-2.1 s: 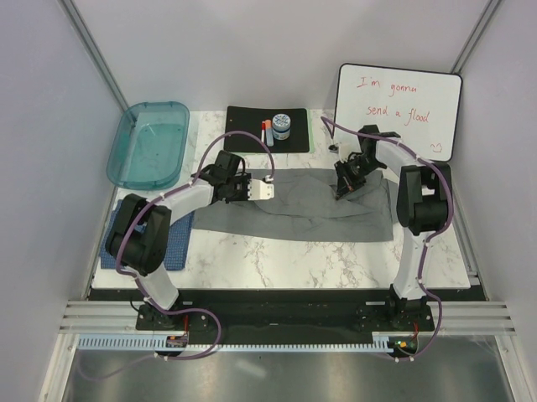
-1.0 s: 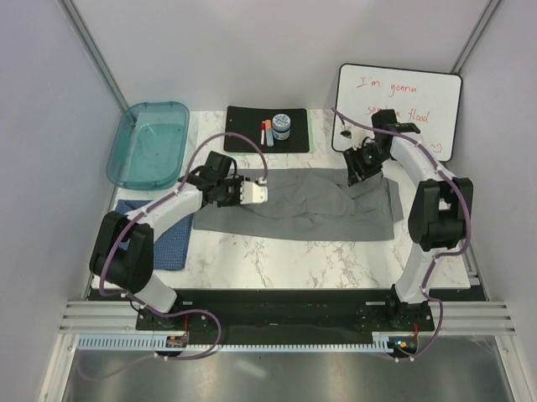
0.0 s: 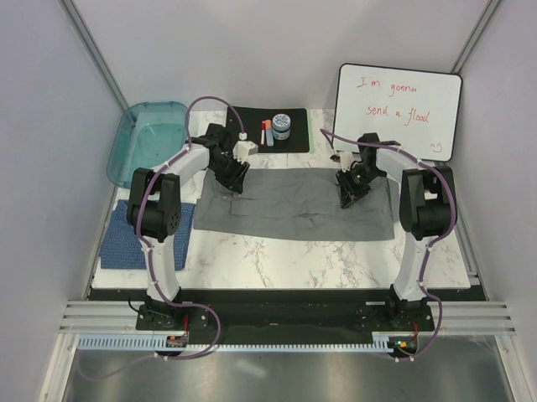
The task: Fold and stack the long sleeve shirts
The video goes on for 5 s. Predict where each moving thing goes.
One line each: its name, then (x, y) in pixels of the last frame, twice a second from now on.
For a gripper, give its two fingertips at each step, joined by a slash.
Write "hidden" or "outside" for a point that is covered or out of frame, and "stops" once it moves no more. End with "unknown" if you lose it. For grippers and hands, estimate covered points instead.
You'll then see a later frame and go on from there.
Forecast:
grey long sleeve shirt: (298, 204) (298, 204) (298, 204) (299, 204) (302, 217) (307, 240) (286, 245) (259, 244) (253, 243) (260, 237) (282, 233)
robot's left gripper: (236, 188)/(242, 192) (235, 188)/(242, 192) (236, 183)/(236, 183) (225, 182)/(231, 187) (231, 203)/(233, 207) (252, 255)/(254, 260) (225, 194)/(234, 202) (209, 187)/(226, 198) (211, 194)/(226, 213) (217, 219)/(222, 233) (254, 260)/(253, 267)
robot's right gripper: (342, 207)/(345, 205) (342, 207)/(345, 205) (343, 207)/(346, 205) (341, 205)/(348, 202) (368, 197)/(375, 194) (371, 213)/(377, 210) (331, 216)/(335, 212) (280, 204)/(283, 197) (305, 188)/(310, 183) (307, 196)/(311, 193) (314, 176)/(317, 173)

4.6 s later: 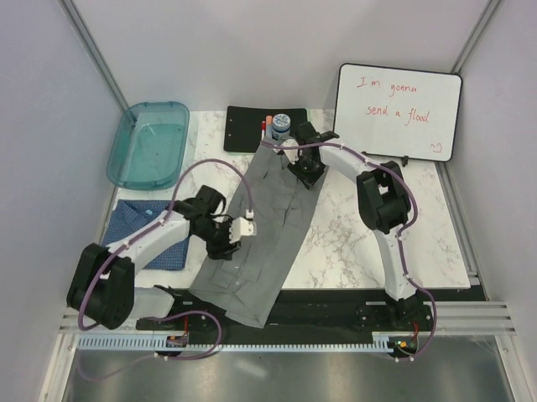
grey long sleeve shirt: (263, 234) (289, 232) (293, 232) (293, 232) (293, 232) (293, 232) (295, 235) (296, 239) (296, 232) (298, 212) (300, 203)
robot's left gripper: (231, 246)/(231, 258) (269, 267)/(268, 272) (266, 229)/(264, 262) (253, 269)/(243, 299) (262, 285)/(247, 308) (260, 297)/(252, 308) (258, 313)/(258, 313) (259, 312)/(259, 312) (262, 300)/(262, 300) (270, 233)/(270, 233) (267, 215)/(267, 215)
robot's right gripper: (309, 188)/(312, 184) (315, 176)/(319, 173) (321, 159)/(335, 143) (337, 277)/(332, 250) (343, 302)/(330, 283) (331, 300)/(323, 292) (325, 302)/(325, 302) (324, 295)/(324, 295) (325, 287)/(325, 287) (328, 230)/(328, 230) (328, 212)/(328, 212)

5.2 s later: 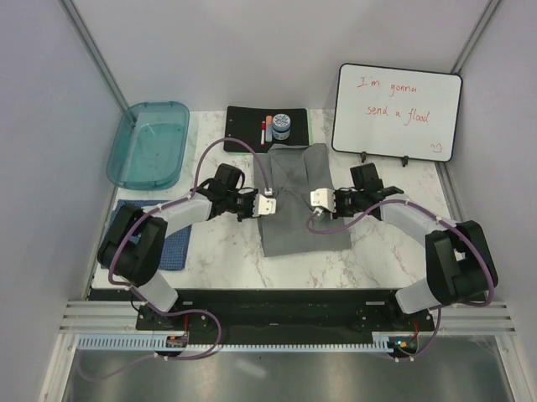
grey long sleeve shirt: (300, 201) (299, 199) (298, 203) (298, 204) (298, 206) (299, 207) (300, 209) (300, 209) (300, 209) (300, 233) (301, 253)
robot's left gripper: (266, 213)/(266, 213) (262, 202)/(262, 208) (250, 180)/(256, 196) (277, 239)/(282, 244) (267, 247)/(274, 249) (273, 256)/(277, 260) (266, 252)/(272, 259) (276, 264)/(274, 281) (291, 265)/(288, 276) (288, 280)/(288, 280) (289, 309)/(289, 309)
robot's right gripper: (327, 207)/(327, 207) (326, 211)/(326, 199) (334, 200)/(341, 187) (312, 233)/(316, 230) (309, 244)/(314, 243) (290, 234)/(293, 232) (293, 242)/(296, 241) (289, 221)/(292, 219) (292, 230)/(294, 228) (287, 239)/(291, 235) (292, 185)/(297, 178)

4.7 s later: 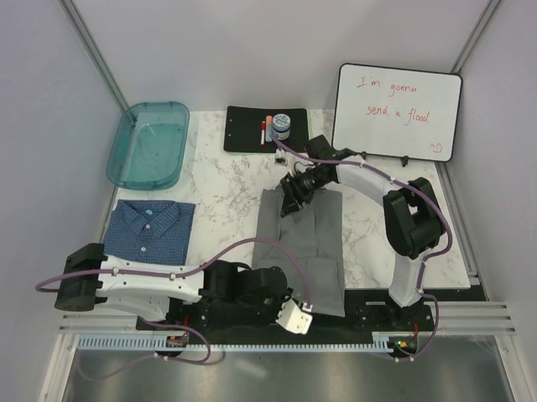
grey long sleeve shirt: (300, 251) (301, 255) (302, 256) (303, 244) (300, 239) (295, 234) stops
robot's left gripper: (288, 305)/(288, 305) (294, 287)/(294, 287) (299, 237)/(299, 237) (298, 213)/(298, 213) (298, 203)/(298, 203) (295, 197)/(295, 200) (271, 168)/(275, 185) (242, 227)/(250, 233) (246, 229)/(254, 232) (247, 236)/(254, 236) (244, 244)/(251, 242)
robot's right gripper: (282, 215)/(287, 209) (299, 196)/(303, 192) (302, 209)/(302, 209) (300, 211)/(300, 211) (300, 213)/(300, 213) (300, 209)/(300, 208) (312, 178)/(317, 172) (285, 190)/(292, 181) (281, 197)/(287, 190) (283, 194)/(283, 194) (284, 190)/(284, 190)

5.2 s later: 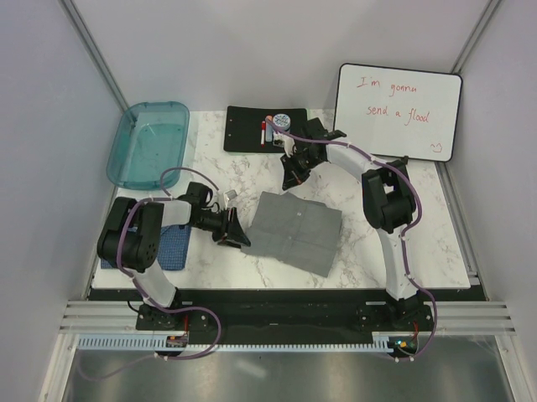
grey long sleeve shirt: (294, 233) (294, 233) (294, 234) (298, 225) (300, 220) (300, 220) (301, 220) (305, 221) (304, 218) (303, 216) (300, 214)
robot's left gripper: (244, 246)/(250, 244) (236, 229)/(247, 229) (243, 215)/(256, 216) (241, 220)/(252, 221) (246, 197)/(259, 199) (258, 194)/(269, 197) (275, 197)/(279, 198) (284, 197)/(284, 197) (279, 193)/(281, 194) (260, 174)/(272, 177) (273, 204)/(279, 202)
robot's right gripper: (284, 188)/(284, 188) (298, 174)/(307, 167) (330, 217)/(333, 215) (318, 185)/(319, 185) (321, 185)/(335, 178) (320, 189)/(335, 189) (318, 191)/(331, 191) (317, 191)/(330, 191) (321, 186)/(335, 183) (316, 170)/(321, 168) (310, 188)/(313, 190)

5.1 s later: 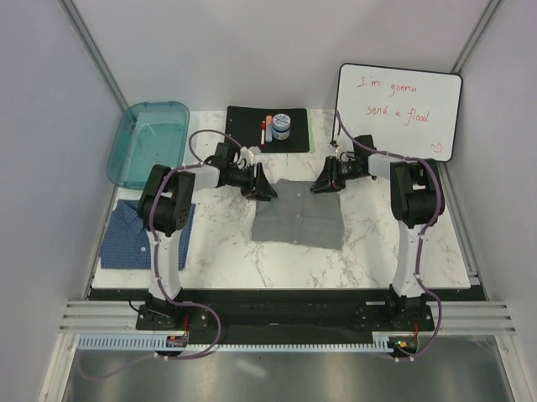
grey long sleeve shirt: (299, 214) (296, 209) (296, 209) (295, 209) (297, 211) (296, 217) (299, 212) (300, 210) (302, 206) stops
robot's left gripper: (270, 199)/(276, 196) (268, 185)/(277, 188) (281, 234)/(290, 228) (263, 242)/(273, 233) (283, 211)/(292, 208) (272, 244)/(282, 238) (258, 197)/(267, 193) (261, 197)/(273, 192) (250, 193)/(267, 193) (259, 196)/(271, 193) (267, 196)/(275, 192)
robot's right gripper: (311, 190)/(314, 191) (311, 164)/(319, 165) (293, 213)/(299, 225) (304, 222)/(312, 231) (293, 208)/(300, 211) (292, 225)/(297, 223) (300, 213)/(303, 201) (303, 243)/(307, 241) (323, 218)/(325, 213) (306, 196)/(312, 192) (304, 196)/(310, 192)

